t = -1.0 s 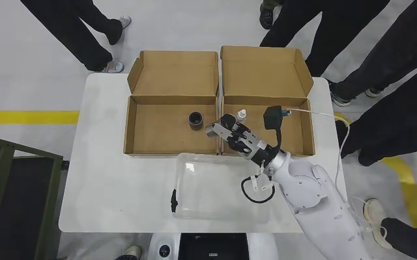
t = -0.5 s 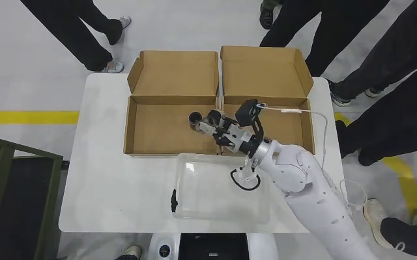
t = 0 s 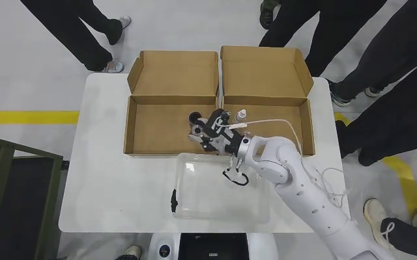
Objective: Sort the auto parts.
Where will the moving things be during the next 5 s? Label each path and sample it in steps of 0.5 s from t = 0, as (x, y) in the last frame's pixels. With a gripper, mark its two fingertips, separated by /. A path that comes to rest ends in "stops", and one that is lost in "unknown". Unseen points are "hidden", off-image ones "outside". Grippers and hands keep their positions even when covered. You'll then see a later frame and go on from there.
silver metal bushing: (197, 131) hidden hidden hidden hidden (195, 140) stops
robot's right gripper: (189, 135)/(195, 126) (187, 140)/(192, 130) (185, 142)/(189, 132) (187, 143)/(191, 134) (185, 143)/(191, 129) (180, 140)/(188, 122) (199, 142)/(212, 119) (243, 151)/(280, 119) (275, 156)/(319, 134) (283, 159)/(329, 137) (283, 159)/(329, 137)

